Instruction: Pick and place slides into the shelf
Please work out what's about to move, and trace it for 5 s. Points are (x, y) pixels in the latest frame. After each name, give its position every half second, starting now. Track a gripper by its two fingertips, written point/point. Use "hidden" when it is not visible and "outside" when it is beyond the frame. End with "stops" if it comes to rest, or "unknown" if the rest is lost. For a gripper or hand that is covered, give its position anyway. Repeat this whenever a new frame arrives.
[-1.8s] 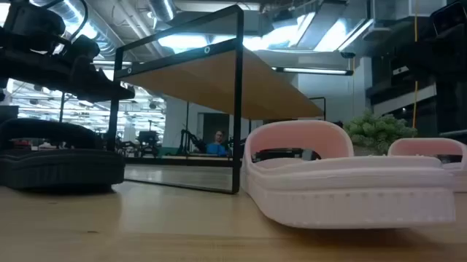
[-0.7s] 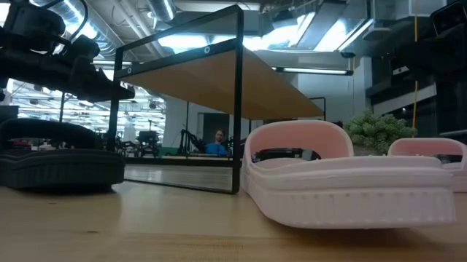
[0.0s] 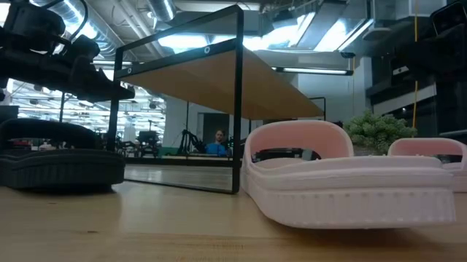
robot's left gripper: (133, 97)/(133, 97) (133, 97)/(133, 97) (133, 97)/(133, 97) (133, 96)/(133, 96) (133, 97)/(133, 97) (133, 97)/(133, 97) (133, 97)/(133, 97) (131, 87)/(131, 87) (131, 78)/(131, 78) (132, 75)/(132, 75) (130, 81)/(130, 81)
robot's right gripper: (393, 53)/(390, 54) (393, 53)/(390, 54) (393, 52)/(390, 54) (393, 53)/(390, 54) (393, 53)/(390, 54) (393, 53)/(390, 54) (393, 52)/(390, 54) (393, 50)/(390, 51) (383, 45)/(381, 46) (381, 59)/(380, 60) (381, 62)/(380, 63)

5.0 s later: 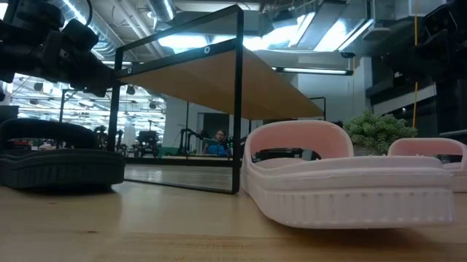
pink slide sandal: (435, 167) (435, 167) (435, 167) (435, 167) (435, 167) (435, 167) (435, 167) (432, 167) (418, 166) stops
pink slide sandal: (337, 179) (337, 179) (337, 179) (337, 179) (337, 179) (337, 179) (337, 179) (340, 180) (351, 183) stops
robot's right gripper: (381, 62)/(380, 63) (378, 66)/(378, 66) (386, 59)/(386, 60) (415, 75)/(415, 76) (433, 88)/(434, 91) (430, 92)/(440, 104) (439, 125)/(456, 140) (439, 148)/(456, 162) (418, 133)/(434, 151) (422, 143)/(439, 159) (416, 140)/(432, 156)

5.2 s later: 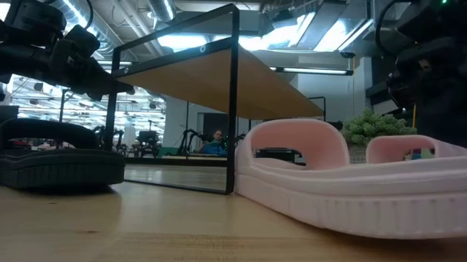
pink slide sandal: (414, 166) (410, 165) (408, 165) (391, 158) (383, 136) (378, 104) (373, 72) (360, 39) (320, 36) (295, 46) (274, 43)
pink slide sandal: (351, 184) (347, 184) (344, 183) stops
robot's right gripper: (418, 141)/(430, 155) (419, 142)/(424, 149) (423, 145)/(424, 145) (403, 136)/(403, 136) (396, 101)/(396, 101) (394, 60)/(394, 60) (388, 26)/(388, 26) outside outside (306, 20)/(306, 20) (278, 18)/(278, 19)

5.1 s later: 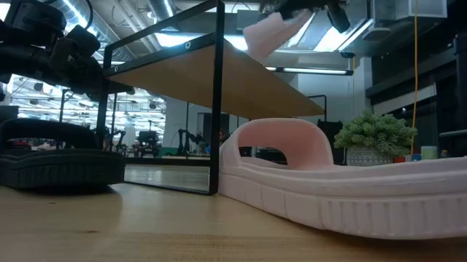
pink slide sandal: (269, 42) (247, 42) (239, 33) (225, 29) (204, 31) (190, 29) (195, 31) (200, 34) (203, 35) (191, 31) (184, 29)
wooden shelf with black metal frame: (207, 98) (197, 98) (194, 98) (192, 98) stops
robot's right gripper: (274, 14)/(274, 14) (254, 18)/(254, 18) outside outside (212, 3)/(212, 3) outside outside (211, 10)/(212, 11) (206, 3)/(211, 15) outside/(204, 1) outside

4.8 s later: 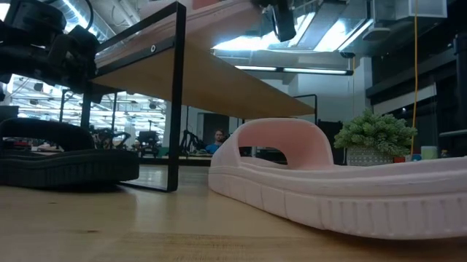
pink slide sandal: (185, 29) (184, 30) (185, 37) (186, 43) stops
robot's right gripper: outside outside outside/(205, 17) (205, 1)/(214, 21) outside/(228, 16) (247, 22)/(251, 31) (269, 42)/(268, 47) (318, 31)/(314, 38) (342, 20)/(340, 24) (344, 71)/(339, 75) (336, 100)/(320, 102)

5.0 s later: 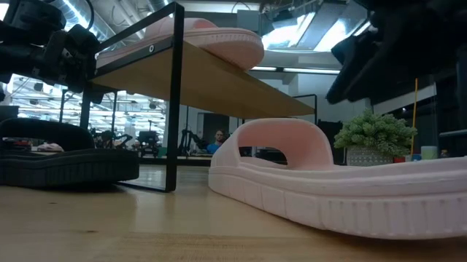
pink slide sandal: (341, 183) (341, 183) (341, 183) (339, 175) (336, 167) (351, 120) (367, 74) (362, 33) (324, 13) (289, 26) (269, 18)
robot's left gripper: (129, 87)/(129, 87) (129, 87)/(129, 87) (129, 87)/(129, 87) (129, 87)/(129, 87) (132, 77)/(132, 77) (136, 74)/(136, 74) (135, 37)/(135, 37) (134, 34)/(134, 34) (136, 30)/(136, 30) (147, 14)/(147, 14) (157, 7)/(157, 7)
robot's right gripper: (336, 100)/(320, 102) (297, 131)/(287, 129) (293, 131)/(284, 130) (284, 142)/(278, 139) (284, 143)/(283, 143) (315, 117)/(315, 117) (336, 70)/(336, 70) (348, 33)/(348, 34) (319, 5)/(320, 5) (290, 21)/(291, 20) (271, 13)/(272, 14)

